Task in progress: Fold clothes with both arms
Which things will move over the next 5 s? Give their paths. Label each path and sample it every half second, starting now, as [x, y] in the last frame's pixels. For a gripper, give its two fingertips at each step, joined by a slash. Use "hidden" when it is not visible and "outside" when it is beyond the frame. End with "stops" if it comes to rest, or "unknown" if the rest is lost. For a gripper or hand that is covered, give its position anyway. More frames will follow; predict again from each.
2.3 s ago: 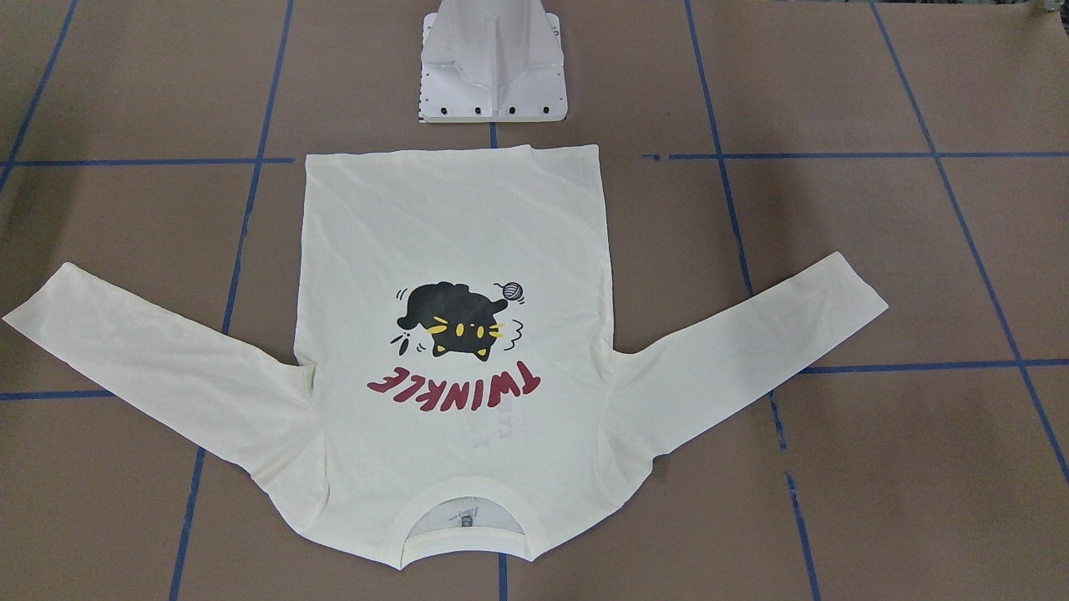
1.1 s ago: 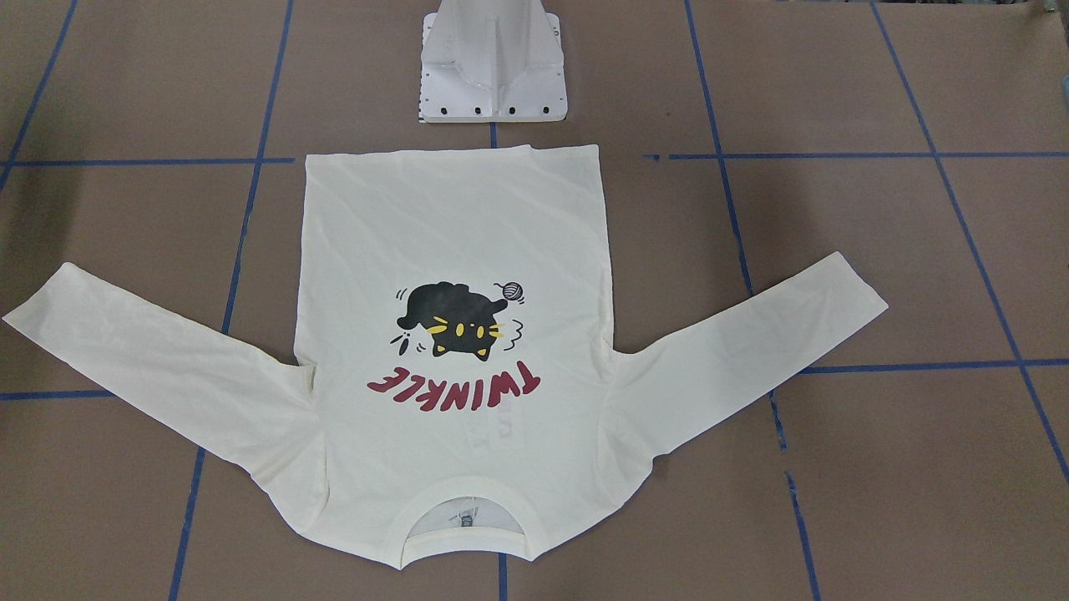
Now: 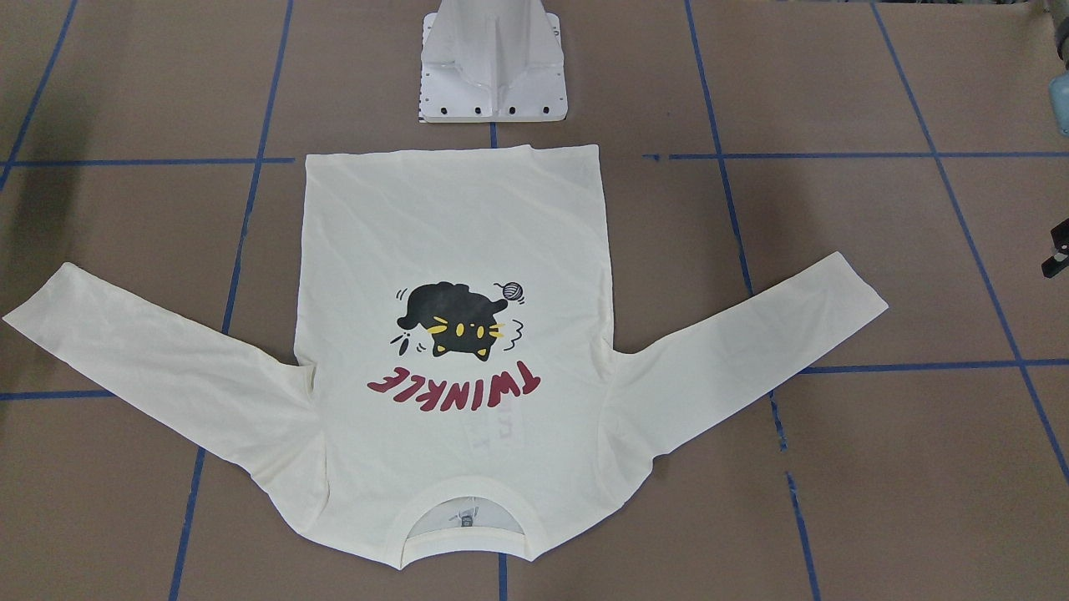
white long-sleeve cat shirt: [454, 356] [454, 356] [454, 356] [454, 356] [454, 356] [455, 356] [466, 356] [478, 357] [486, 357] stops
robot's right gripper: [20, 285]/outside [64, 287]/[2, 295] [69, 287]/[9, 294] [69, 290]/[14, 296] [60, 295]/[41, 298] [60, 297]/[58, 297] [125, 327]/[123, 327] [291, 366]/[289, 367] [495, 398]/[493, 398] [586, 368]/[584, 369] [614, 375]/[601, 378]

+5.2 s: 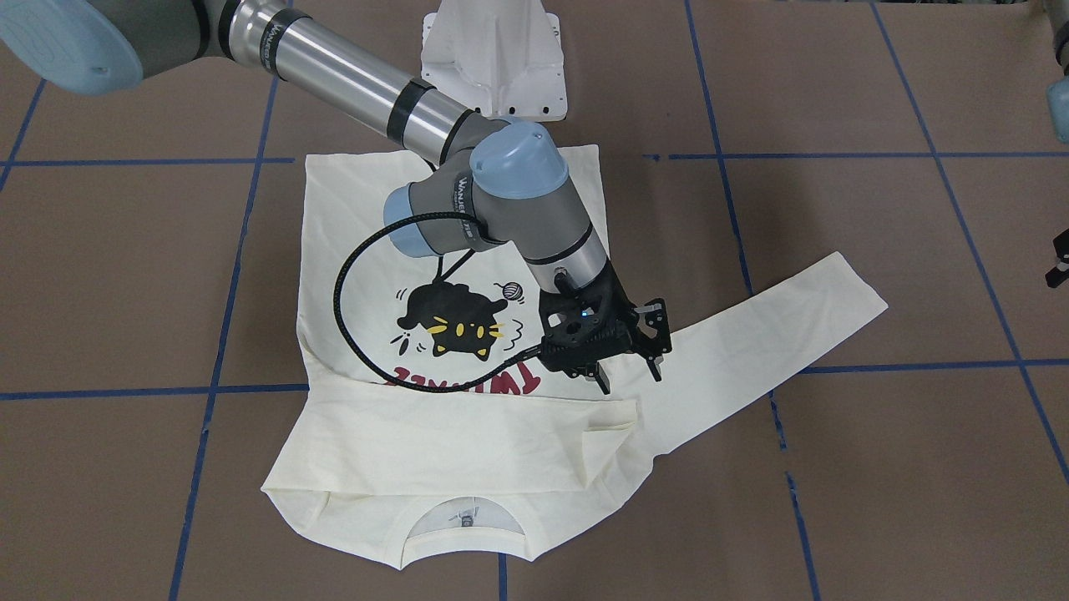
robot's left gripper: outside/[1053, 284] outside/[1049, 288] [1037, 322]/[972, 313] [933, 316]/[881, 320] [901, 295]/[854, 305] [895, 285]/[848, 295] [888, 283]/[841, 294] [882, 286]/[843, 295] [870, 291]/[851, 295] [859, 292]/[857, 293] [835, 284]/[834, 285]
robot's right gripper: [652, 378]/[612, 388] [659, 378]/[590, 388] [599, 379]/[530, 375] [406, 358]/[333, 354] [167, 336]/[87, 344] [69, 321]/outside [63, 319]/outside [63, 319]/outside [63, 319]/outside [62, 319]/outside [42, 313]/outside

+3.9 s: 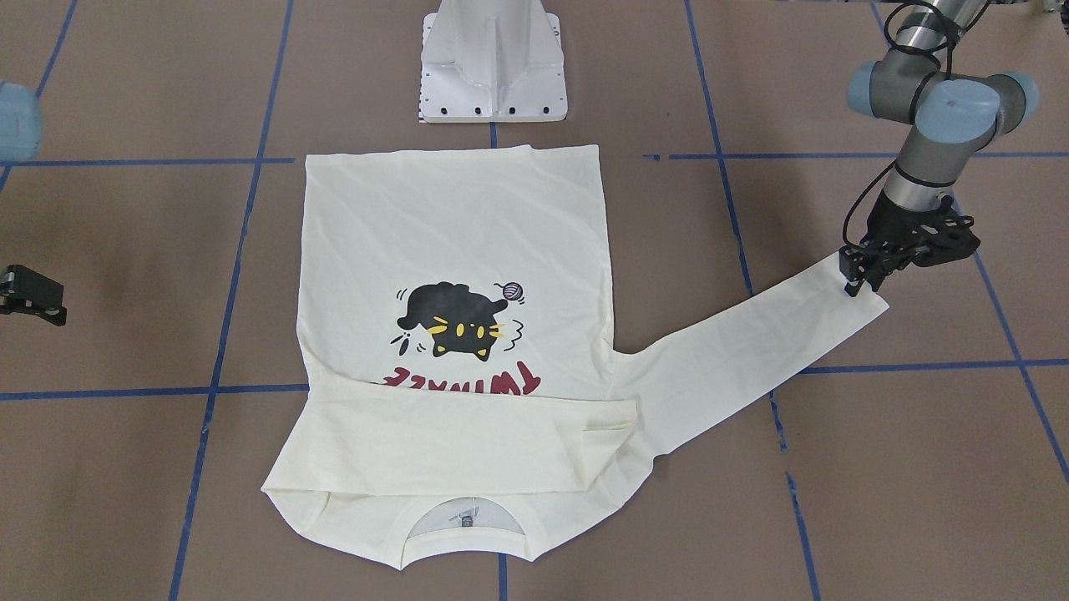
white long-sleeve cat shirt: [489, 357] [489, 357] [488, 357] [482, 358] [472, 359] [465, 358] [460, 357] stops
robot's left gripper: [872, 291]/[850, 296] [863, 293]/[855, 294] [846, 285]/[845, 286] [790, 304]/[789, 304] [708, 360]/[707, 360] [555, 389]/[554, 389] [402, 391]/[401, 392] [384, 422]/[382, 423] [356, 418]/[355, 419] [335, 405]/[333, 406] [321, 389]/[319, 390]
robot's right gripper: [63, 319]/outside [63, 319]/outside [51, 318]/outside [18, 298]/outside outside outside outside stops

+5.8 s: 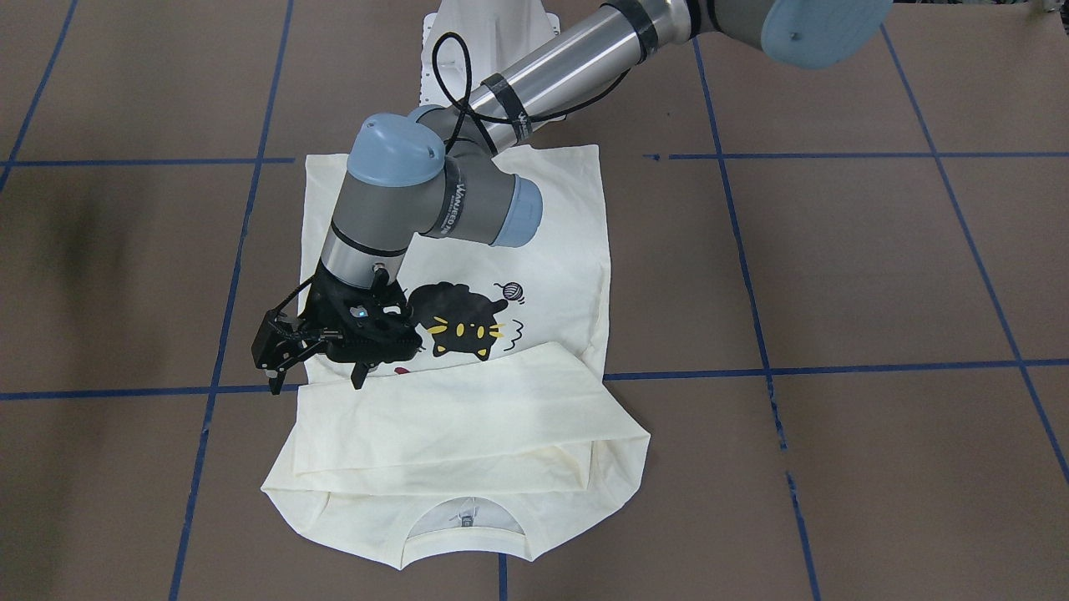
robot's left gripper: [353, 385]/[279, 388] [430, 412]/[360, 413] [541, 362]/[477, 359] [643, 284]/[582, 276] [680, 236]/[620, 228] [676, 222]/[618, 212] [674, 221]/[615, 211] [672, 220]/[614, 210] [672, 219]/[613, 209] stops
robot's right gripper: outside [6, 300]/outside [53, 304]/outside [133, 266]/[74, 268] [250, 212]/[196, 209] [323, 181]/[273, 180] [332, 175]/[285, 174] [335, 171]/[290, 170] [330, 171]/[302, 170] [321, 170]/[313, 170] [320, 165]/[319, 165]

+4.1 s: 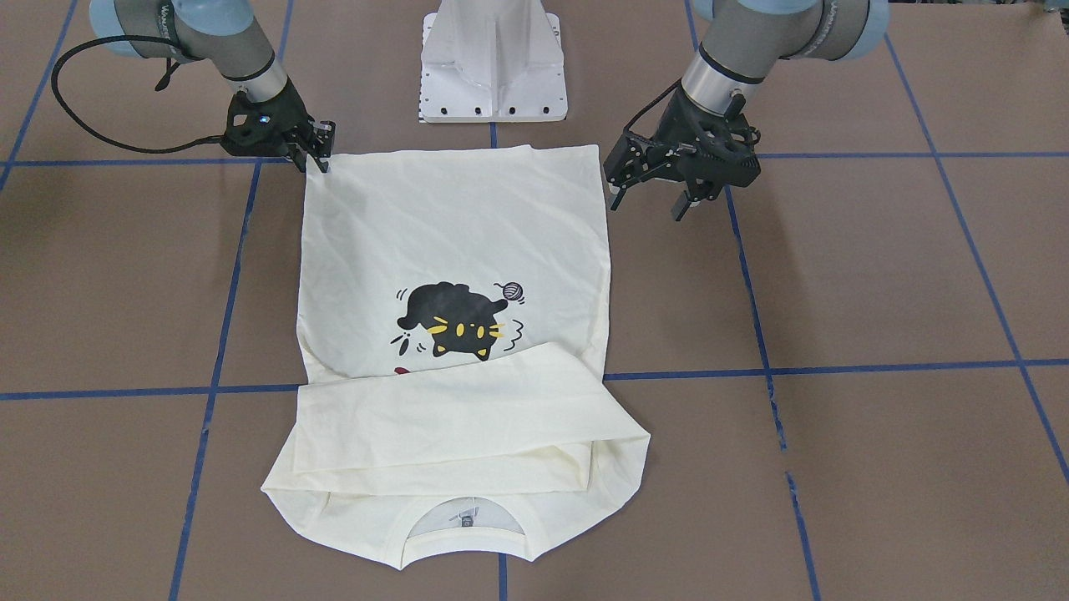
robot's left gripper: [672, 219]/[613, 209] [672, 220]/[614, 210] [655, 202]/[602, 198] [614, 164]/[568, 166] [614, 158]/[573, 161] [616, 157]/[579, 161] [607, 158]/[584, 161] [601, 158]/[585, 160] [606, 157]/[582, 160] [603, 156]/[582, 159] [591, 156]/[590, 156]
robot's right gripper: [327, 171]/[306, 170] [319, 169]/[316, 169] [321, 163]/[320, 163] stops

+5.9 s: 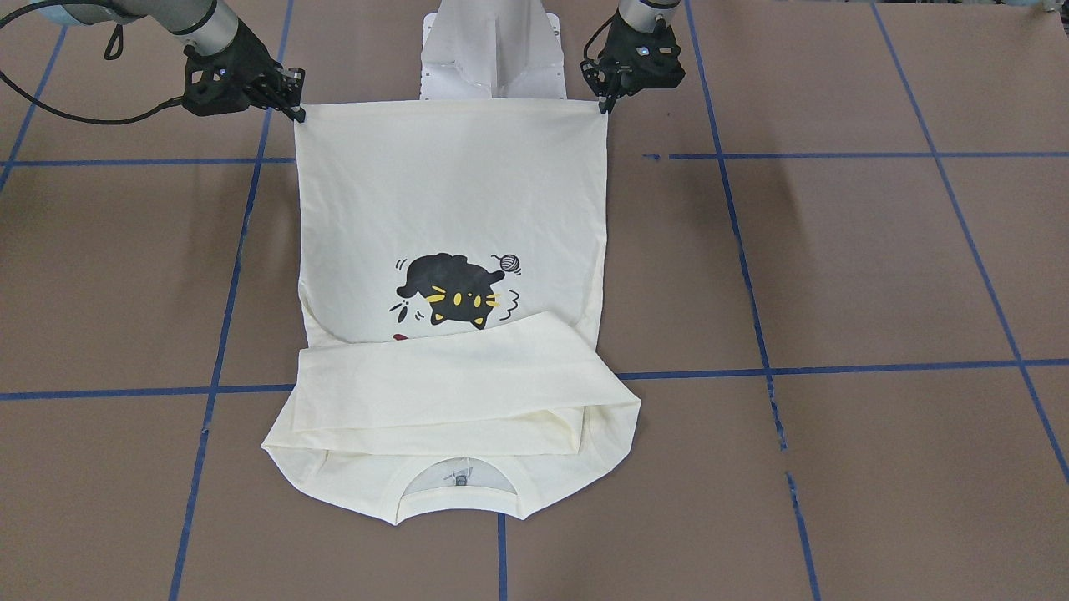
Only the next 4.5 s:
white long-sleeve cat shirt: [451, 311] [455, 295] [459, 280] [463, 274] [464, 297] [465, 316] [466, 324] stops
robot's left gripper: [604, 116]/[603, 116] [589, 56]/[588, 56] [590, 48]/[589, 48] [613, 91]/[612, 91] [607, 155]/[606, 155] [630, 219]/[629, 219] [630, 261]/[629, 261] [634, 231]/[633, 231] [639, 200]/[638, 200] [635, 234]/[634, 234]
robot's right gripper: [304, 122]/[303, 122] [299, 87]/[298, 87] [307, 92]/[306, 92] [308, 144]/[307, 144] [290, 215]/[289, 215] [271, 277]/[270, 277] [274, 333]/[273, 333] [268, 314]/[267, 314] [249, 272]/[248, 272] [253, 321]/[252, 321]

